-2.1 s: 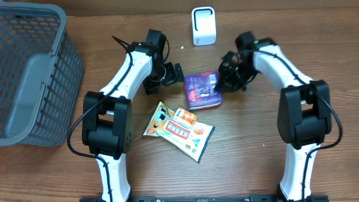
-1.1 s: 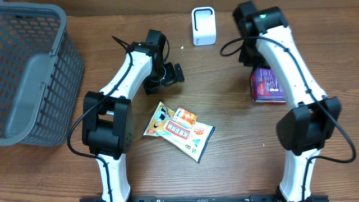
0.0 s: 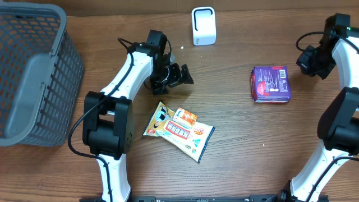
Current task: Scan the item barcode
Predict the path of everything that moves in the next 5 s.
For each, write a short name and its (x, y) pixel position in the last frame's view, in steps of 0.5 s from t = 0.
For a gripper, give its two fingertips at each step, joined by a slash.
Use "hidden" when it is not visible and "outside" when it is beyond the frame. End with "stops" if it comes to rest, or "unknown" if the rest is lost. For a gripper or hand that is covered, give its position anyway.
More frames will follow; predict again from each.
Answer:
purple and pink Carefree pack: (270, 85) (255, 88) (228, 94) (223, 95) (224, 95) (225, 96) (210, 91) (192, 86) (190, 85) (197, 85) (199, 84)
robot's left gripper: (169, 92)/(191, 83) (184, 91)/(205, 86) (187, 89)/(209, 84) (197, 92)/(216, 88) (203, 89)/(219, 84) (212, 91)/(217, 90) (198, 90)/(198, 90) (173, 59)/(173, 59) (164, 74)/(190, 68) (182, 86)/(198, 80) (185, 92)/(197, 86)
robot's right gripper: (302, 72)/(302, 72) (270, 82)/(270, 82) (236, 86)/(236, 86) (243, 87)/(243, 87) (257, 91)/(257, 91) (258, 89)/(259, 89) (260, 89)/(261, 90) (261, 90)/(262, 90) (260, 90)/(263, 91) (260, 89)/(263, 90) (246, 82)/(249, 83)

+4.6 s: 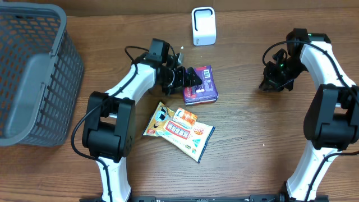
purple and pink Carefree pack: (199, 85) (199, 84) (198, 84) (169, 63) (165, 63) (170, 70) (191, 87) (201, 95) stops
robot's left gripper: (183, 89)/(200, 82) (186, 91)/(196, 86) (190, 89)/(190, 88) (160, 63)/(160, 63) (147, 60)/(147, 60) (173, 81)/(174, 81) (193, 89)/(197, 91) (199, 77)/(228, 82) (150, 58)/(177, 52) (141, 60)/(167, 53) (141, 64)/(167, 58)
robot's right gripper: (260, 89)/(262, 90) (240, 82)/(243, 83) (225, 85)/(226, 85) (245, 87)/(245, 87) (270, 80)/(271, 80) (271, 82)/(272, 83) (278, 80)/(281, 81) (280, 73)/(286, 76) (236, 70)/(253, 75) (224, 81)/(240, 86) (221, 74)/(237, 80)

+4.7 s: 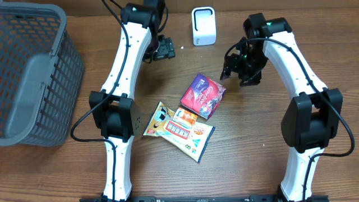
purple and pink Carefree pack: (203, 96) (203, 96) (203, 96) (203, 96) (203, 96) (203, 96) (202, 96) (201, 94) (201, 79) (204, 50) (210, 19)
robot's right gripper: (221, 79)/(240, 84) (217, 76)/(233, 81) (216, 86)/(232, 93) (223, 95)/(242, 100) (233, 102)/(253, 108) (226, 85)/(240, 92) (212, 95)/(223, 102) (203, 100)/(215, 107) (208, 97)/(211, 99) (210, 49)/(211, 50) (215, 21)/(215, 21)

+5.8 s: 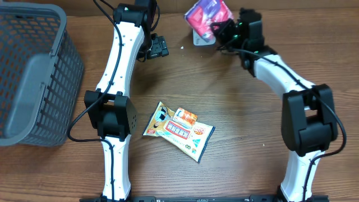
purple and pink Carefree pack: (209, 17) (332, 22) (351, 64) (349, 106) (349, 108) (352, 110) (353, 109) (353, 108) stops
robot's left gripper: (135, 64)/(160, 56) (135, 64)/(160, 56) (135, 64)/(160, 56) (135, 64)/(160, 56) (135, 64)/(160, 56) (135, 64)/(160, 56) (135, 64)/(160, 56) (135, 64)/(160, 56) (135, 64)/(160, 56) (136, 58)/(161, 50) (136, 57)/(162, 49)
robot's right gripper: (217, 26)/(217, 26) (338, 40)/(338, 40) outside outside (346, 82)/(350, 90) (332, 100)/(337, 108) (336, 93)/(341, 104) (265, 75)/(278, 86) (198, 103)/(219, 99) (184, 102)/(201, 96) (186, 113)/(198, 112)

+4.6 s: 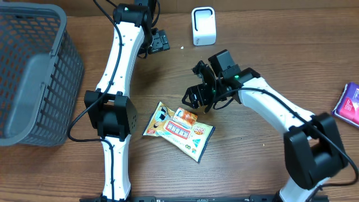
small orange tissue packet: (185, 117) (185, 117) (183, 117) (183, 115) (183, 114) (185, 111) (189, 103) (193, 91) (196, 80) (206, 90) (219, 94)
robot's right gripper: (184, 102)/(199, 97) (185, 114)/(196, 113) (184, 117)/(190, 117) (183, 118)/(194, 119) (181, 114)/(190, 115) (188, 117)/(188, 117) (196, 95)/(196, 95) (201, 88)/(201, 88) (200, 82)/(200, 82) (205, 88)/(205, 88) (230, 92)/(244, 94)

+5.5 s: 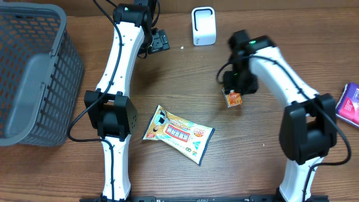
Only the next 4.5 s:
small orange tissue packet: (232, 97) (233, 98) (234, 98) (221, 92) (202, 92) (202, 102) (204, 104) (204, 104) (202, 103) (201, 102)
robot's right gripper: (226, 94)/(240, 94) (224, 100)/(236, 97) (230, 100)/(231, 99) (219, 97)/(220, 97) (204, 88)/(204, 88) (211, 104)/(213, 105) (229, 91)/(236, 94) (208, 101)/(216, 104) (206, 106)/(210, 107) (202, 95)/(202, 95)

